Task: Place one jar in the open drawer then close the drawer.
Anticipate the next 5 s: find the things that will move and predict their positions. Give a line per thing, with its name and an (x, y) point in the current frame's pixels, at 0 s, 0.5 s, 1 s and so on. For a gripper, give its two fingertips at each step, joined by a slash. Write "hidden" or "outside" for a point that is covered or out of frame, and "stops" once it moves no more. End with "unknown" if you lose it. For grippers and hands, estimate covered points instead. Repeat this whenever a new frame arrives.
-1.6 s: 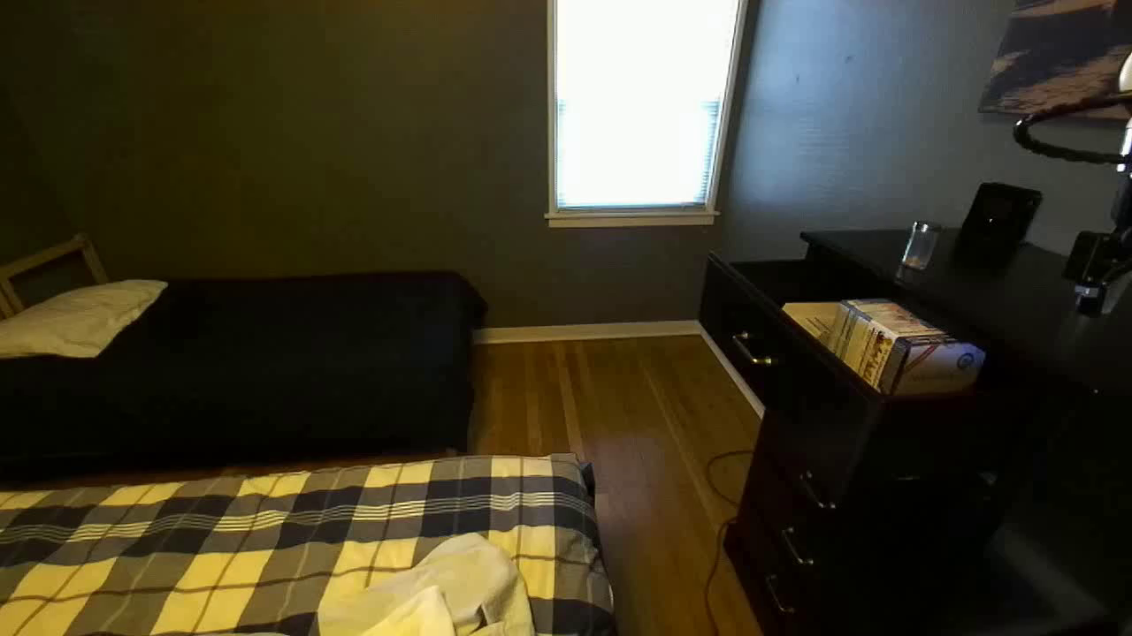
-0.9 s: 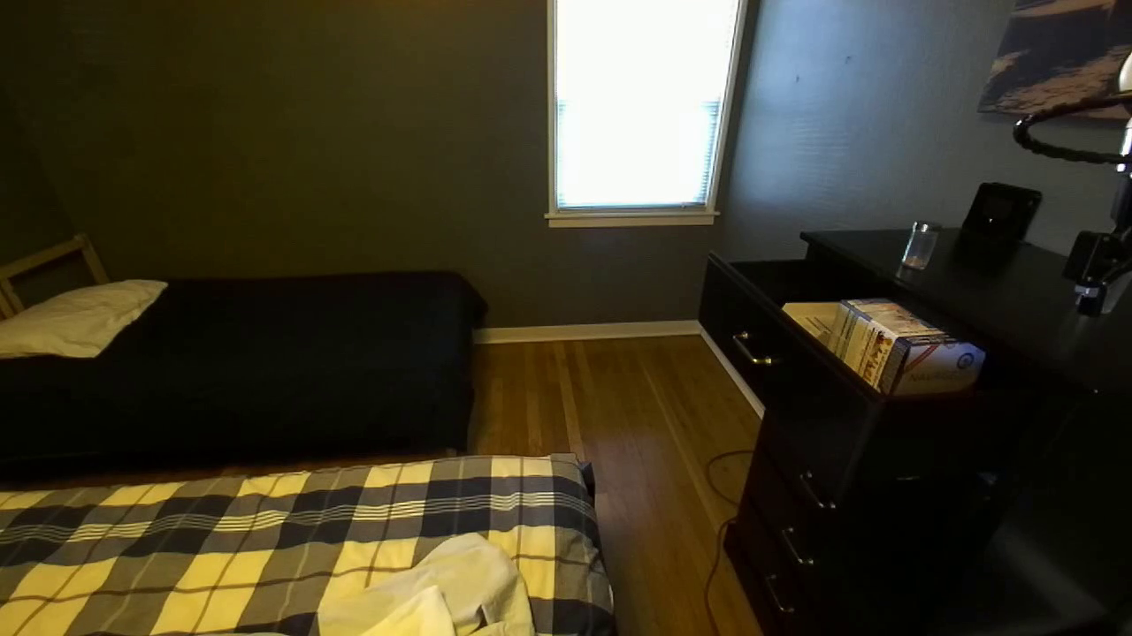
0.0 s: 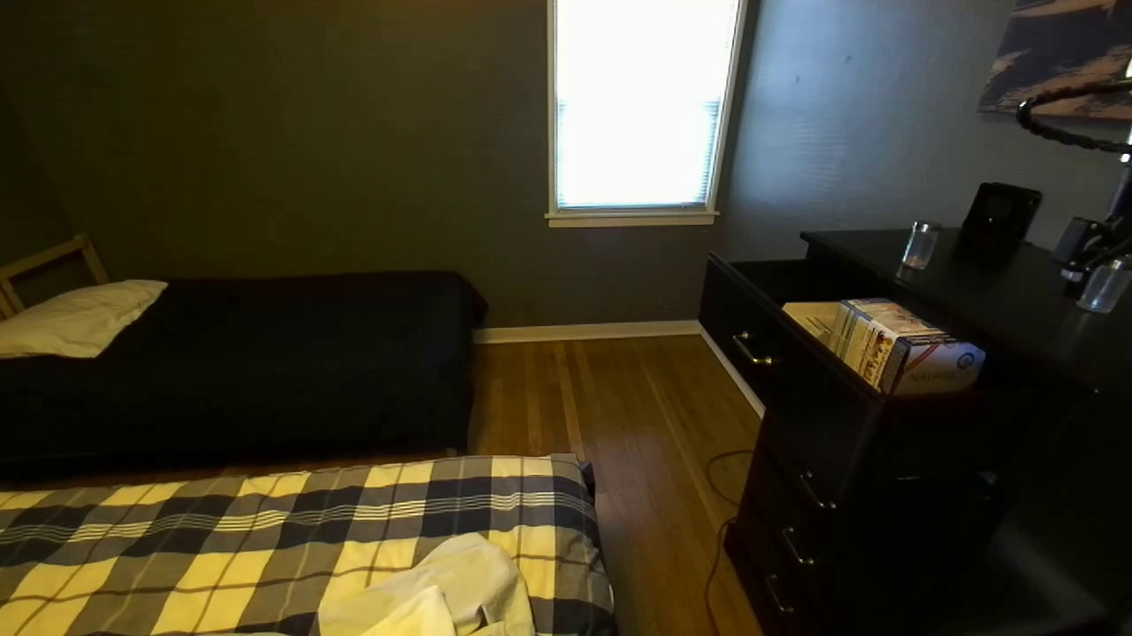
clear glass jar with metal lid: (1106, 284) (1106, 284) (1106, 284) (1106, 284) (1106, 284) (1112, 286) (1053, 281) (989, 276) (928, 273) (880, 283) (833, 297)
gripper: outside/(1078, 299) outside/(1079, 262) outside/(1090, 234) outside/(1103, 249) outside/(1098, 267) outside/(1104, 274) (1115, 254)/(1075, 248) (1020, 238)/(984, 235) (962, 263)/(930, 261) (940, 263)/(909, 261) (845, 296)/(821, 295)

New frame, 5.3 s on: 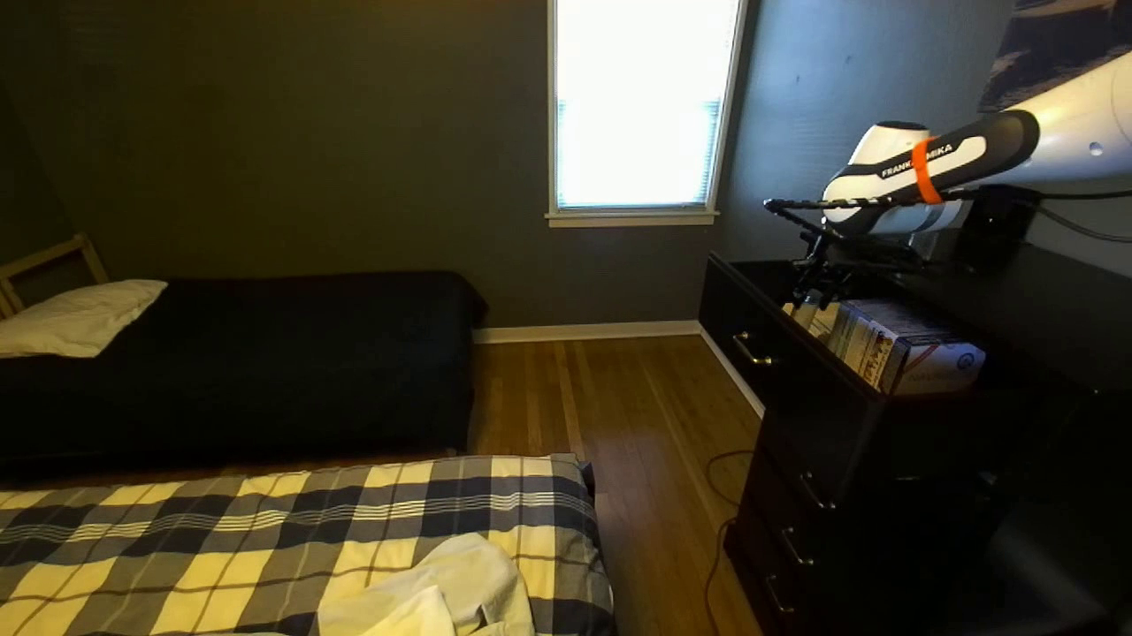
black drawer with metal handle: (845, 357) (845, 357) (845, 357) (845, 357) (845, 357) (845, 357) (845, 357) (845, 357) (845, 357) (864, 357) (885, 358)
gripper: (822, 308)/(800, 307) (812, 313)/(790, 312) (825, 306)/(784, 306) (820, 250)/(778, 251) (817, 232)/(780, 235) (803, 258)/(780, 266) (792, 271)/(773, 279) (742, 277)/(733, 293) (744, 301)/(743, 323) (766, 299)/(771, 324) (806, 297)/(814, 323)

